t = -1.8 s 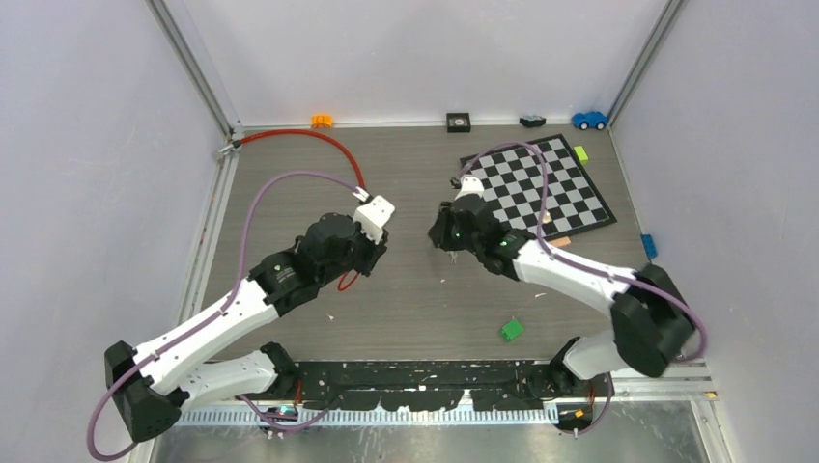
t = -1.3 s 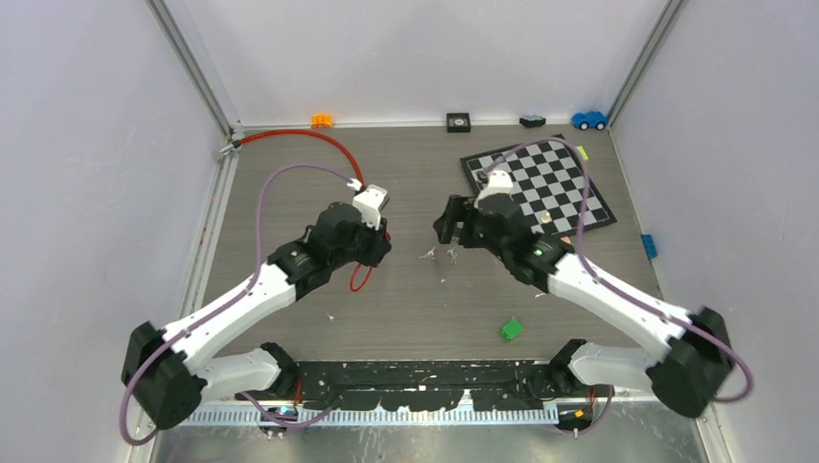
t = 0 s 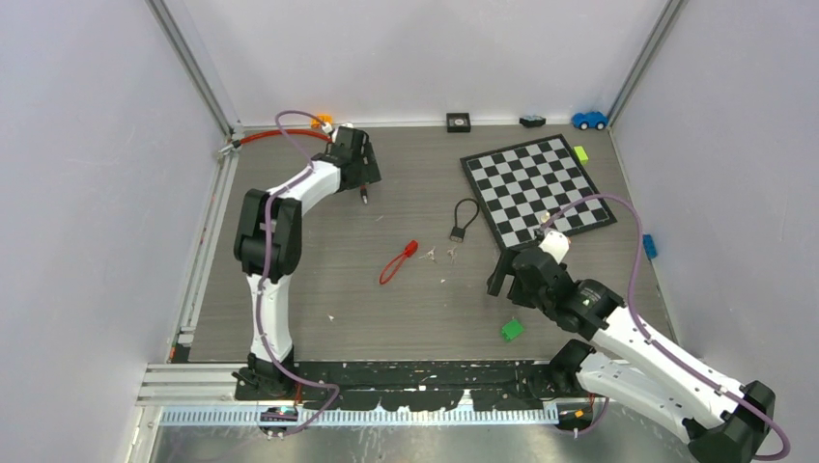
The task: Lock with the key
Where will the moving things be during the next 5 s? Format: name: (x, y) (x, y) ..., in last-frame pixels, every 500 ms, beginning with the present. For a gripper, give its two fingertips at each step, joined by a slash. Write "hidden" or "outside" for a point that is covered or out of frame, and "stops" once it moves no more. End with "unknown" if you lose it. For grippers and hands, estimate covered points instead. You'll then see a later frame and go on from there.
large red cable lock: (305, 148) (313, 167) (321, 185) (332, 206) (361, 239) (371, 250) (372, 250) (372, 251) (386, 243) (404, 232) (396, 217)
small silver keys: (442, 253) (442, 253) (442, 253) (442, 253) (442, 253) (442, 253) (442, 253) (442, 253) (449, 251) (459, 249) (462, 248)
robot's left gripper: (346, 185)/(372, 177) (354, 185)/(362, 183) (355, 198)/(356, 198) (405, 253)/(407, 253) (401, 274)/(416, 278) (322, 213)/(356, 216) (314, 225)/(336, 247) (313, 212)/(327, 226) (327, 229)/(328, 231) (338, 226)/(340, 228) (345, 201)/(347, 203)
robot's right gripper: (491, 282)/(526, 291) (501, 283)/(536, 295) (504, 280)/(537, 291) (502, 281)/(536, 292) (501, 277)/(534, 289) (502, 277)/(534, 289) (495, 282)/(526, 291) (492, 285)/(524, 293) (491, 284)/(523, 291) (494, 281)/(525, 288) (509, 270)/(542, 276)

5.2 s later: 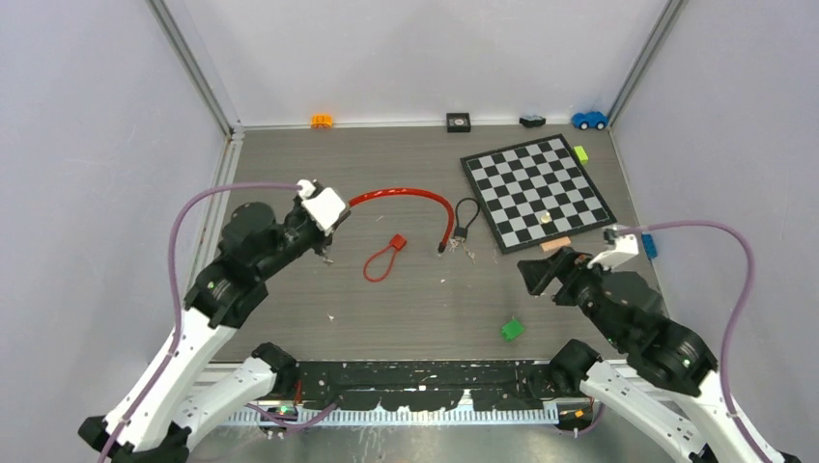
large red cable lock: (390, 212) (432, 263) (433, 260) (433, 257) (433, 250) (429, 236) (425, 228) (438, 222) (459, 204) (453, 212) (456, 211)
robot's left gripper: (346, 206)/(348, 209) (359, 209)/(361, 213) (375, 223)/(377, 227) (376, 223)/(378, 226) (375, 207)/(377, 210) (367, 191)/(369, 194) (362, 191)/(364, 194) (367, 218)/(374, 227) (368, 205)/(389, 240) (374, 202)/(398, 230) (394, 208)/(410, 228)
robot's right gripper: (519, 262)/(551, 266) (517, 259)/(543, 242) (511, 262)/(527, 234) (483, 285)/(493, 258) (478, 301)/(487, 278) (476, 300)/(482, 287) (474, 281)/(476, 278) (497, 244)/(500, 240) (503, 226)/(505, 222) stops

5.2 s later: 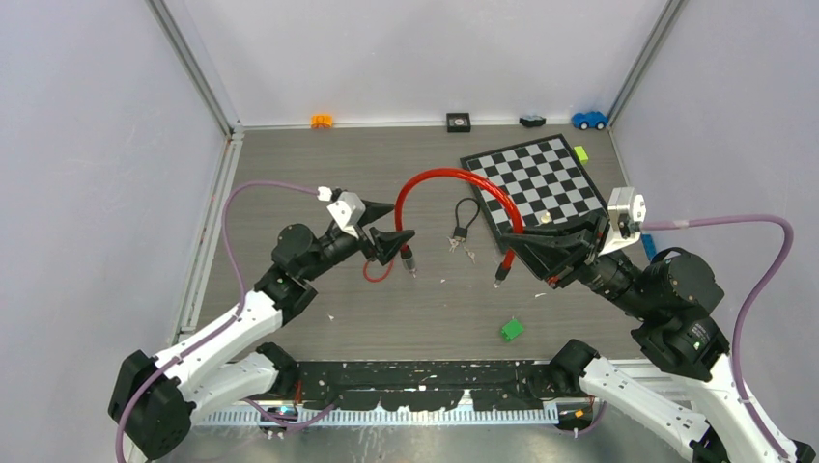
large red cable lock: (457, 211) (458, 211) (458, 209) (458, 207) (459, 199) (438, 196) (423, 206) (412, 216) stops
robot's left gripper: (394, 206)/(412, 229) (403, 218)/(412, 229) (414, 229)/(416, 232) (404, 232)/(404, 237) (404, 244)/(403, 251) (405, 243)/(405, 250) (395, 252)/(395, 259) stops
robot's right gripper: (501, 230)/(504, 226) (506, 230)/(508, 226) (501, 234)/(504, 230) (518, 213)/(519, 209) (512, 186)/(512, 183) (460, 189)/(461, 187) (436, 196)/(439, 194) (442, 192)/(446, 189) (437, 189)/(440, 187) (441, 195)/(444, 193) (443, 195)/(446, 193)

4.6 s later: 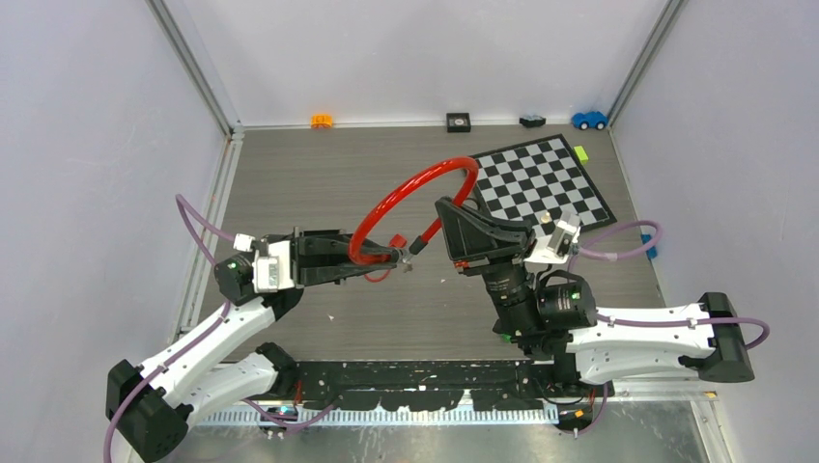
large red cable lock: (413, 214) (414, 213) (414, 211) (413, 209) (414, 208) (420, 206) (427, 205) (428, 204) (426, 203) (420, 202) (415, 212)
robot's left gripper: (393, 255)/(393, 262) (393, 255)/(393, 262) (394, 255)/(394, 262) (394, 255)/(394, 262) (394, 257)/(394, 263) (394, 255)/(394, 262) (397, 243)/(397, 250) (397, 239)/(398, 246) (398, 241)/(399, 247) (391, 237)/(393, 246) (387, 206)/(400, 259)
robot's right gripper: (441, 197)/(444, 195) (444, 193)/(447, 190) (442, 191)/(445, 189) (439, 191)/(442, 189) (439, 188)/(442, 186) (437, 189)/(440, 187) (448, 201)/(450, 200) (441, 212)/(443, 212) (433, 215)/(435, 216) (427, 218)/(429, 219) (441, 227)/(443, 228)

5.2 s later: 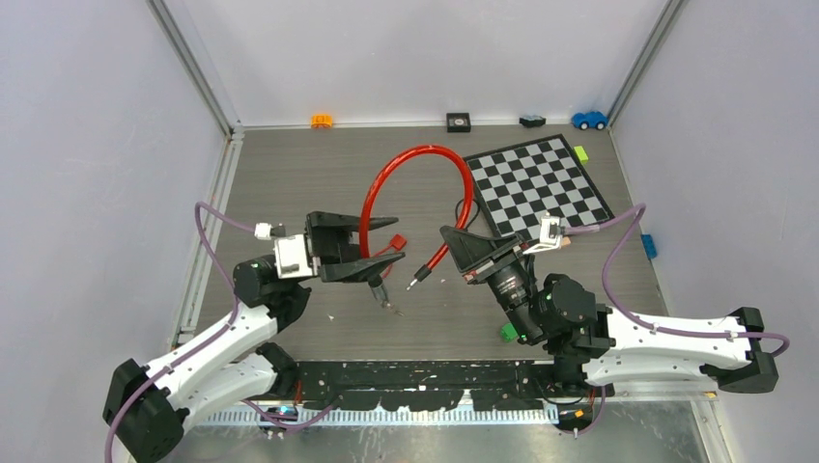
large red cable lock: (413, 216) (427, 215) (432, 214) (444, 213) (457, 213) (463, 213) (464, 215) (452, 212) (436, 209) (433, 207) (433, 203)
robot's left gripper: (395, 220)/(401, 251) (400, 226)/(403, 250) (401, 229)/(405, 252) (407, 232)/(411, 256) (414, 243)/(416, 258) (419, 247)/(420, 264) (423, 249)/(424, 265) (424, 253)/(425, 256) (409, 233)/(410, 238) (403, 229)/(404, 234) (402, 227)/(403, 232)
robot's right gripper: (443, 228)/(445, 229) (455, 224)/(458, 224) (482, 211)/(485, 210) (501, 208)/(503, 207) (506, 206)/(508, 206) (505, 207)/(507, 206) (505, 206)/(508, 206) (502, 211)/(504, 210) (451, 219)/(455, 218) (475, 208)/(479, 207) (472, 197)/(476, 197)

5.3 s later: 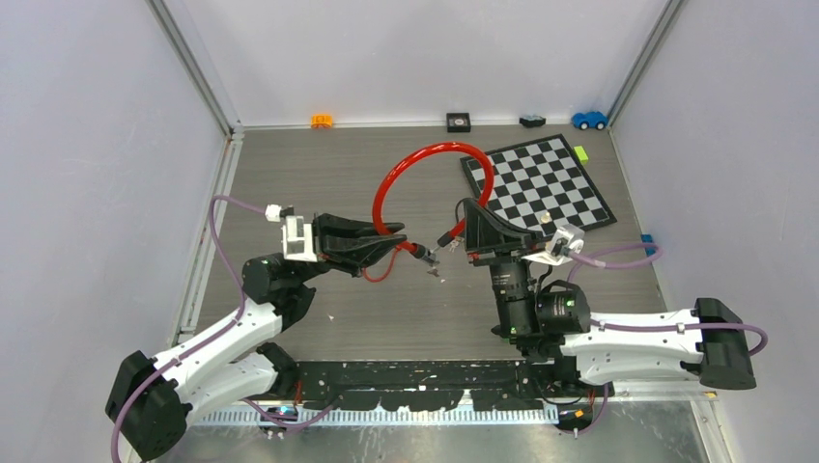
large red cable lock: (433, 201) (430, 197) (427, 193) (423, 194) (418, 197) (415, 201) (404, 202) (404, 199) (421, 196) (453, 185) (476, 178)
robot's left gripper: (401, 227)/(402, 232) (400, 224)/(401, 228) (395, 210)/(396, 214) (389, 198)/(390, 201) (384, 195)/(387, 198) (380, 196)/(383, 198) (372, 194)/(375, 195) (361, 192)/(364, 194) (378, 203)/(382, 206) (400, 219)/(404, 224) (413, 241)/(417, 251)
robot's right gripper: (470, 197)/(474, 197) (467, 198)/(471, 197) (463, 197)/(466, 197) (459, 206)/(462, 207) (442, 224)/(446, 225) (442, 229)/(446, 231) (420, 236)/(424, 238) (412, 232)/(416, 234) (452, 215)/(456, 217) (482, 201)/(486, 203) (510, 179)/(514, 179)

